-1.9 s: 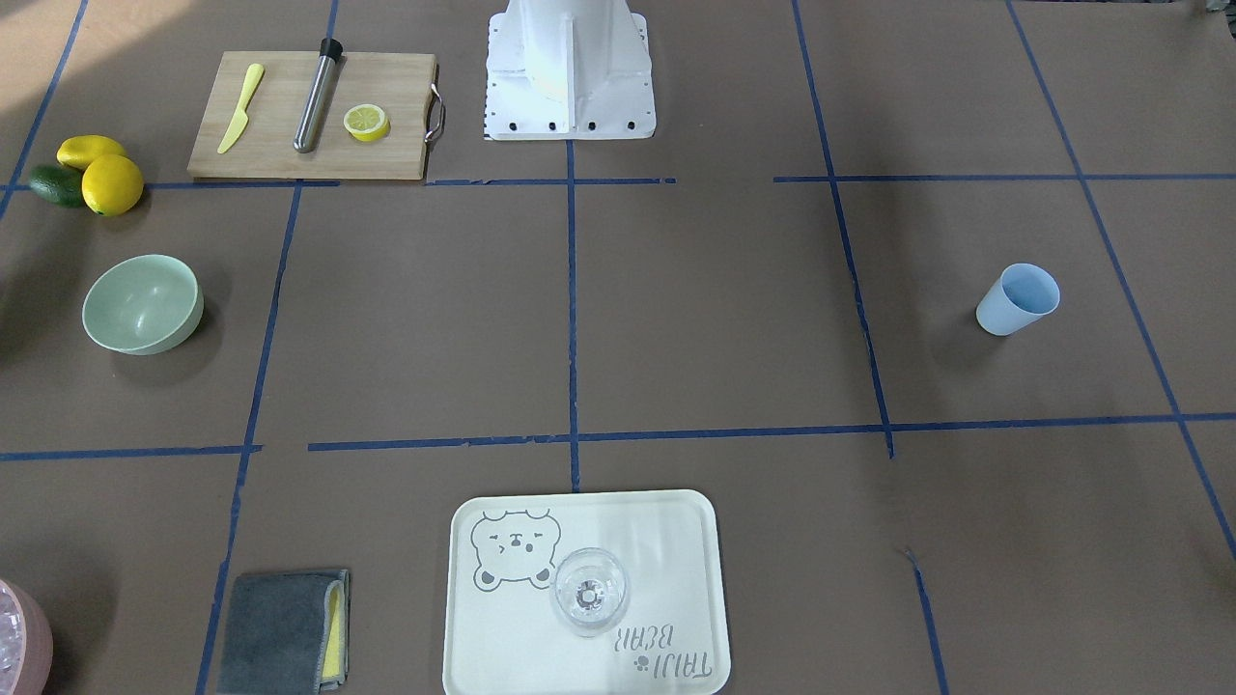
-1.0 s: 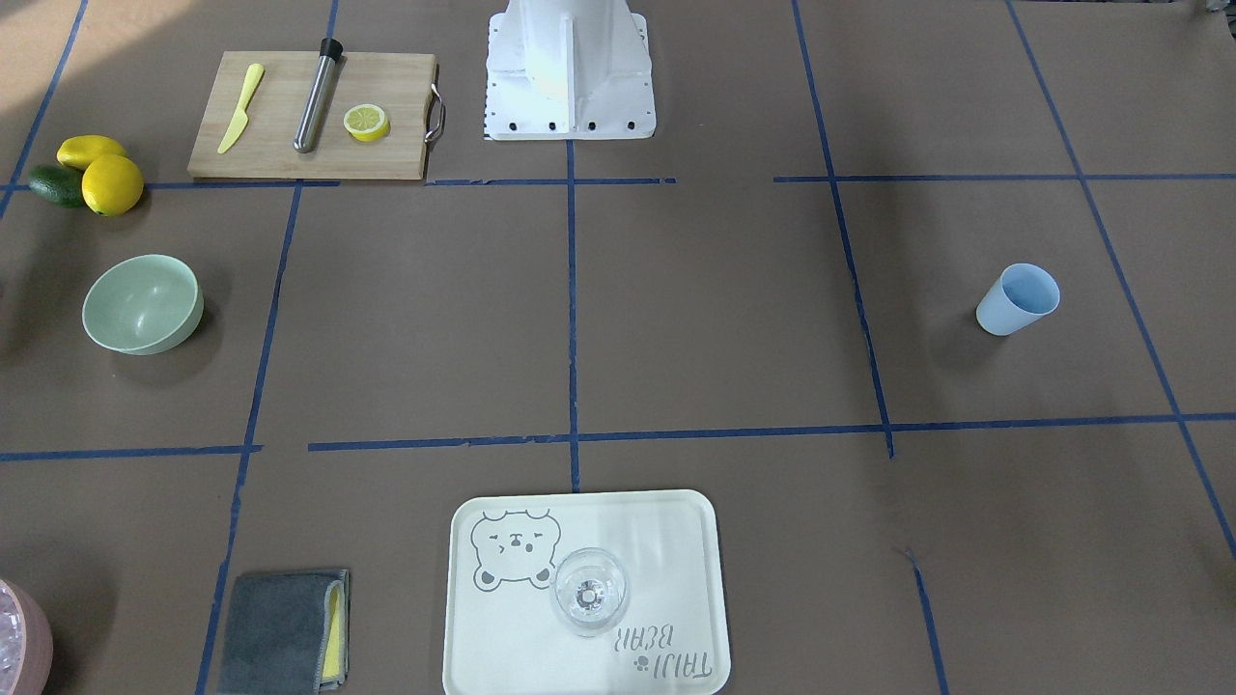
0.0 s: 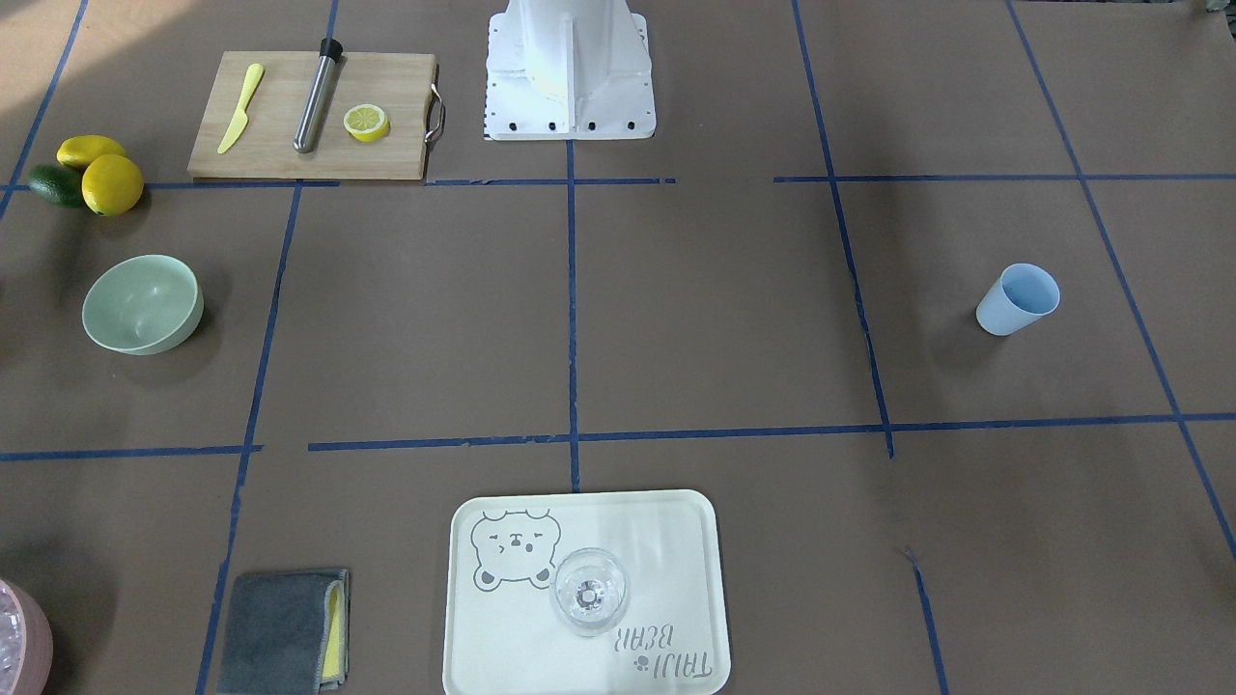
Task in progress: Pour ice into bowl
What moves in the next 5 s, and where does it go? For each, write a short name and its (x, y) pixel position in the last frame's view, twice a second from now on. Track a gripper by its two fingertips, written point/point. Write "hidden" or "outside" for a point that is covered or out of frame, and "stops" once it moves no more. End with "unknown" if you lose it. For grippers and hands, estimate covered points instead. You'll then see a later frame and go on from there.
pale green bowl: (143, 305) (143, 305) (143, 305) (160, 299) (204, 294) (382, 295) (561, 296) (722, 297) stops
robot's right gripper: outside (91, 285)/(21, 315) (122, 309)/(57, 336) (126, 329)/(102, 340) (156, 318)/(153, 319) (356, 303)/(353, 304) (561, 295)/(557, 295) (676, 312)/(672, 312) (694, 311)/(678, 313) (700, 331)/(628, 340) (508, 390)/(427, 410)

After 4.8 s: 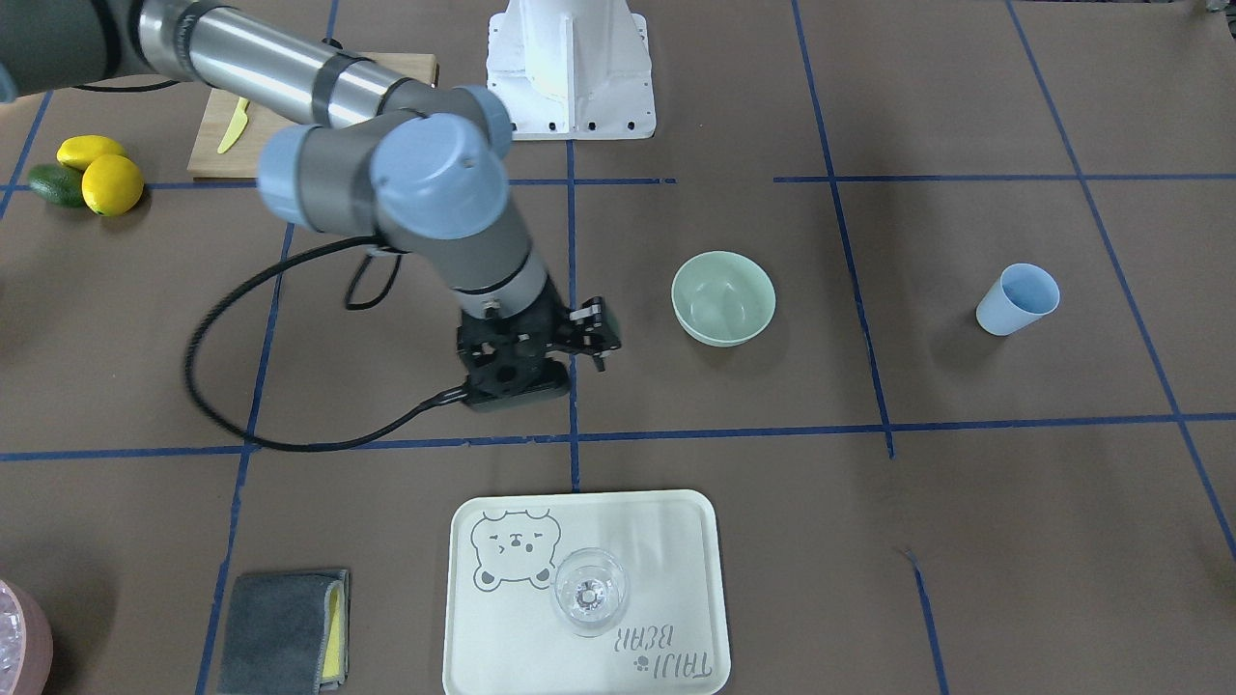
robot's left gripper: outside outside outside outside/(1173, 273) (1133, 268)/(1058, 254) (1074, 253)/(1010, 247) (1045, 268)/(986, 267) (1024, 291)/(964, 287) (1033, 298)/(971, 294) (1053, 313)/(990, 311) (1044, 329)/(984, 327)
robot's right gripper: (600, 367)/(522, 383) (296, 428)/(205, 460) outside outside outside outside outside outside outside stops

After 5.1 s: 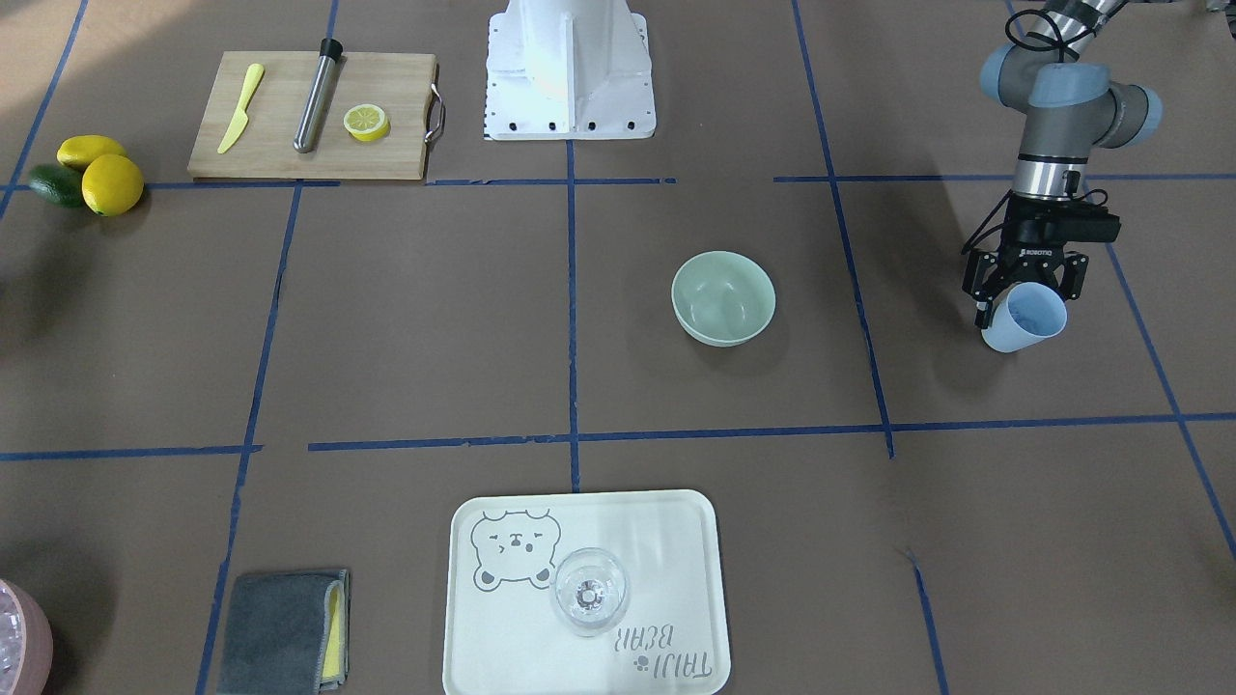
light blue cup: (1024, 317) (1020, 313) (1013, 310) (976, 327) (935, 340) (864, 330) (818, 320) (800, 310) (790, 304) (780, 298) (776, 295)
robot's left gripper: (1043, 330)/(984, 327) (1036, 330)/(990, 326) (1033, 330)/(980, 321) (980, 341)/(923, 326) (970, 361)/(911, 352) (898, 358)/(847, 354) (842, 331)/(805, 332) (821, 316)/(798, 324) (790, 298)/(784, 313) (784, 296)/(789, 311) (780, 295)/(792, 310)

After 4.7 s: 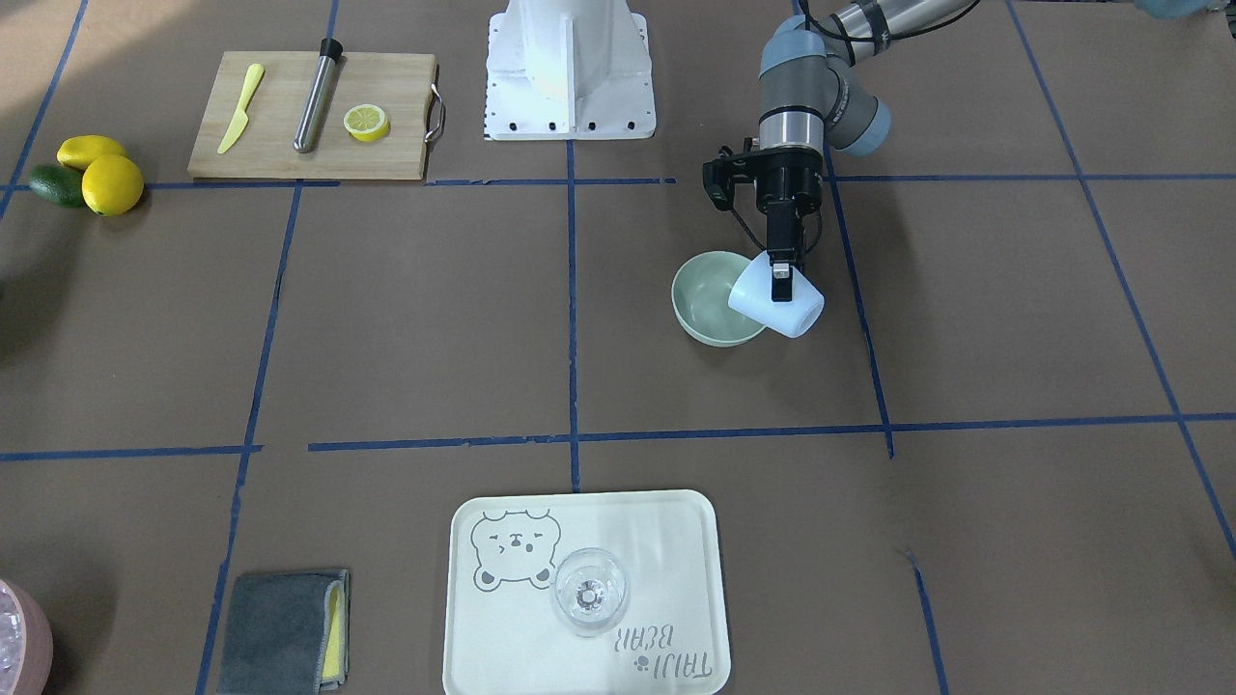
light blue cup: (776, 295) (776, 295) (775, 294) (775, 292) (776, 284) (774, 273) (766, 255) (758, 237) (773, 254) (840, 274) (926, 292)
robot's left gripper: (783, 295)/(790, 311) (779, 294)/(792, 310) (778, 293)/(793, 309) (778, 292)/(793, 308) (778, 292)/(793, 308) (789, 265)/(788, 289) (806, 259)/(763, 273) (783, 252)/(725, 238) (783, 269)/(727, 253) (879, 312)/(825, 299) (1009, 321)/(959, 315)

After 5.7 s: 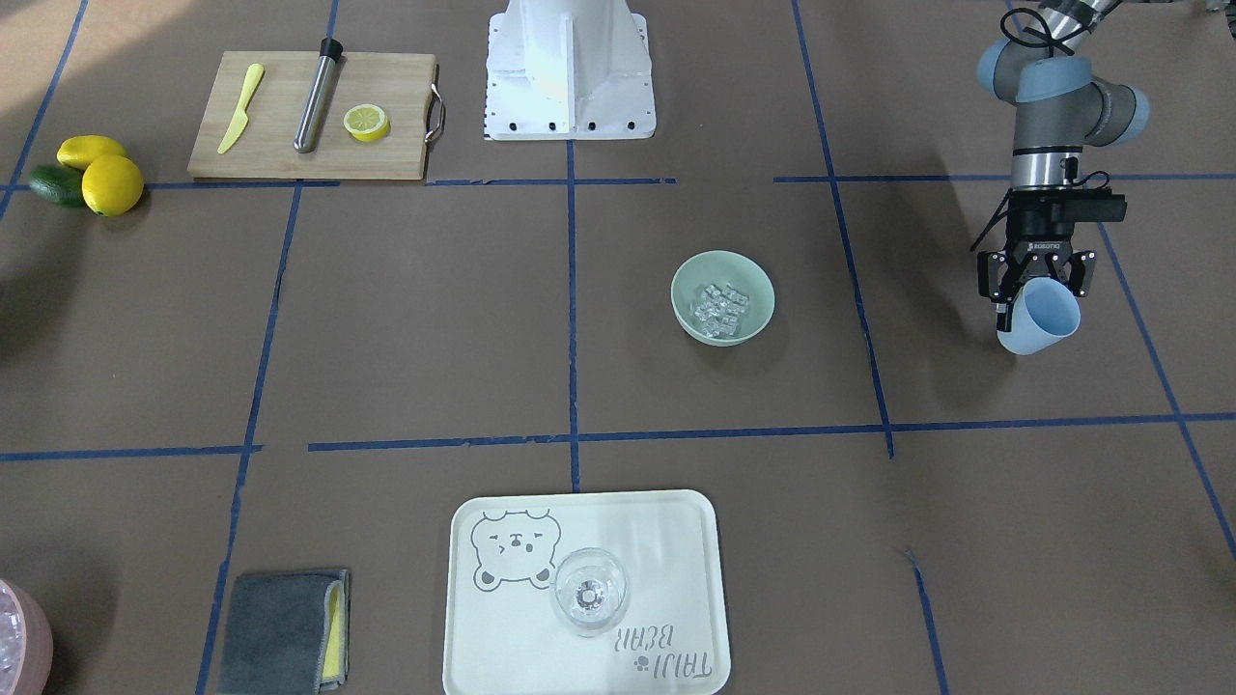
robot's left gripper: (1054, 331)/(1007, 332) (1049, 331)/(1002, 331) (1054, 327)/(996, 327) (1085, 320)/(1019, 320) (1158, 319)/(1079, 314) outside/(1225, 317) outside outside outside outside outside
robot's right gripper: outside outside outside outside outside outside outside outside outside outside (225, 246)/(140, 281)

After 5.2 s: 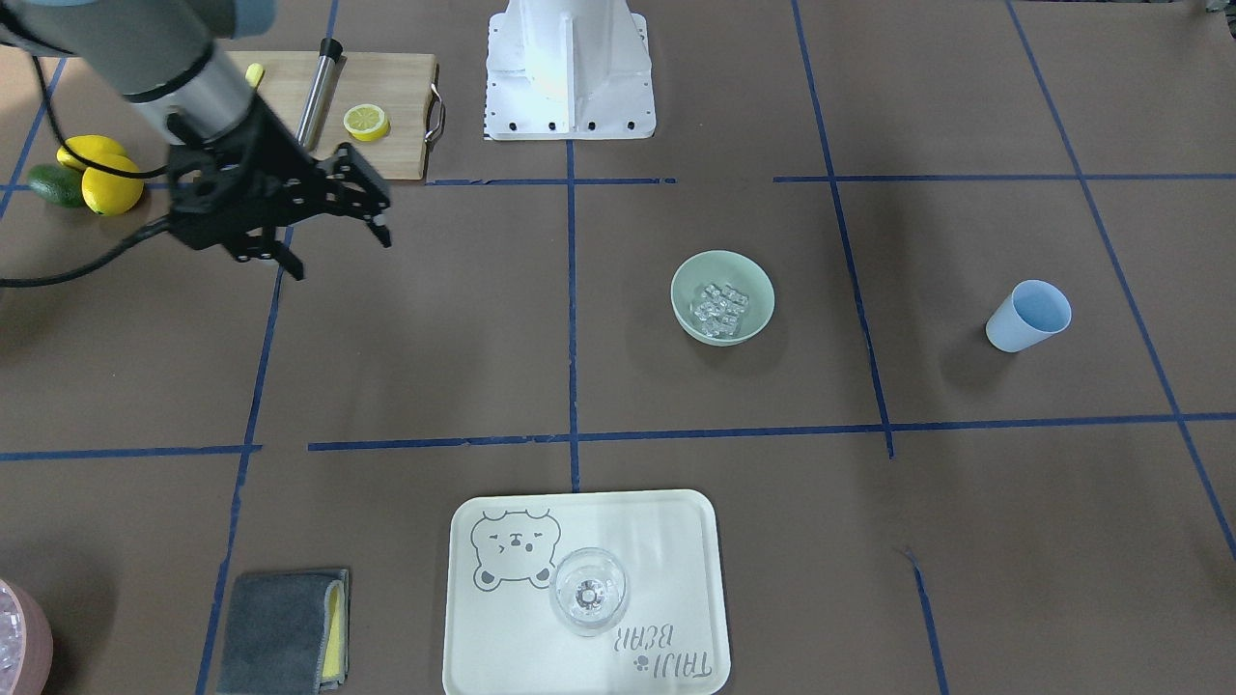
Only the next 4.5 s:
pale green bowl: (722, 297) (722, 297) (722, 297) (722, 297) (722, 297) (723, 297) (724, 296) (591, 302) (385, 311) (270, 317)
clear ice cubes: (718, 309) (718, 309) (718, 309) (718, 309) (718, 309) (720, 309) (722, 309) (595, 315) (399, 323) (290, 328)
robot's right gripper: (379, 245)/(298, 275) (600, 272)/(522, 290) (697, 297)/(624, 305) (699, 314)/(634, 321) (693, 316)/(649, 321) (678, 312)/(676, 312) (691, 305)/(688, 306) (574, 348)/(570, 348) (353, 360)/(350, 361) (153, 330)/(150, 332)

